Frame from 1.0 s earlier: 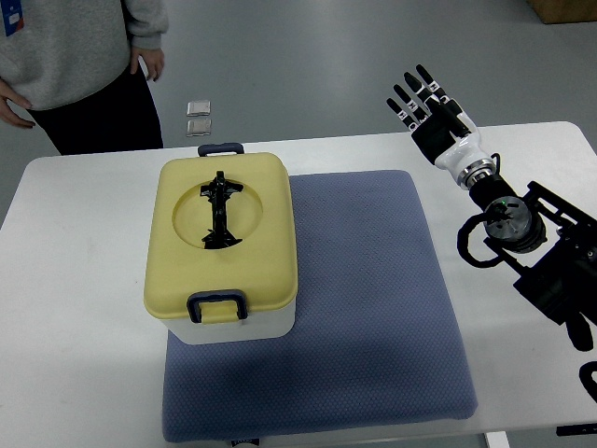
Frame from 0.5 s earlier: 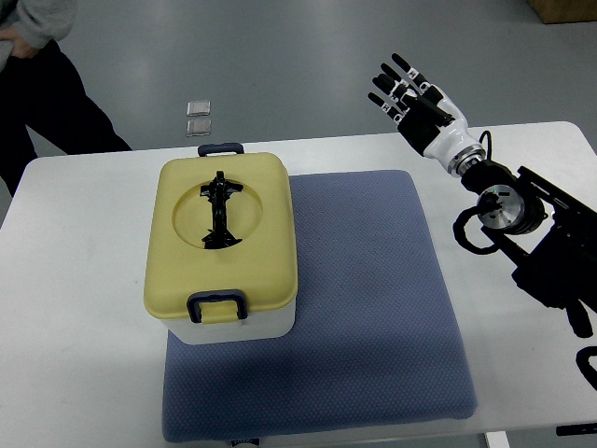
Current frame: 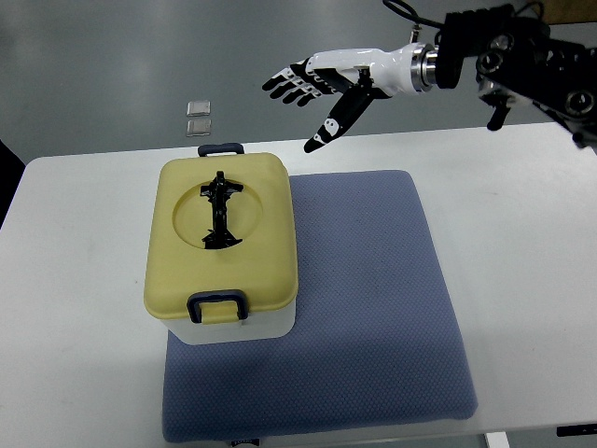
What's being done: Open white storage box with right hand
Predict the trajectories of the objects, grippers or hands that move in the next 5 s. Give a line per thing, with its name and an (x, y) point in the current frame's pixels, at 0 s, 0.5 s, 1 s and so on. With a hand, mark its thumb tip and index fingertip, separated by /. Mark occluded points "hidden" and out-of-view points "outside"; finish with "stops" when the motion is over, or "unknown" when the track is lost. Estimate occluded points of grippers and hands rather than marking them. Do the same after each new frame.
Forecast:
yellow lid with black handle: (221, 233) (221, 233) (221, 233) (221, 233) (221, 233) (218, 231) (215, 212) (262, 161) (384, 163) (438, 216) (421, 259)
black and white robot hand: (306, 150)/(264, 88) (292, 188)/(213, 158) (245, 184)/(160, 148) (237, 200)/(152, 164) (229, 210)/(149, 176) (222, 207)/(166, 192) (219, 174)/(194, 177) (277, 105)/(249, 111) (403, 113)/(377, 120) (447, 176)/(424, 180) (431, 228)/(407, 231)

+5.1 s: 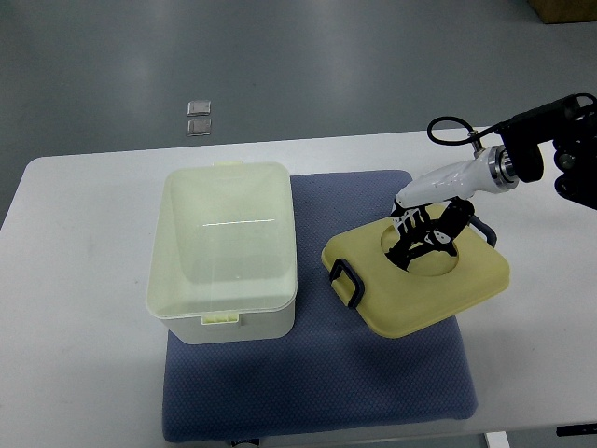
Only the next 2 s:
yellow lid with black handle: (417, 268) (402, 281) (390, 290) stops
black and white robot hand: (427, 239)/(403, 242) (417, 257)/(368, 234) (402, 250)/(341, 201) (404, 144)/(375, 85) (442, 74)/(423, 32)

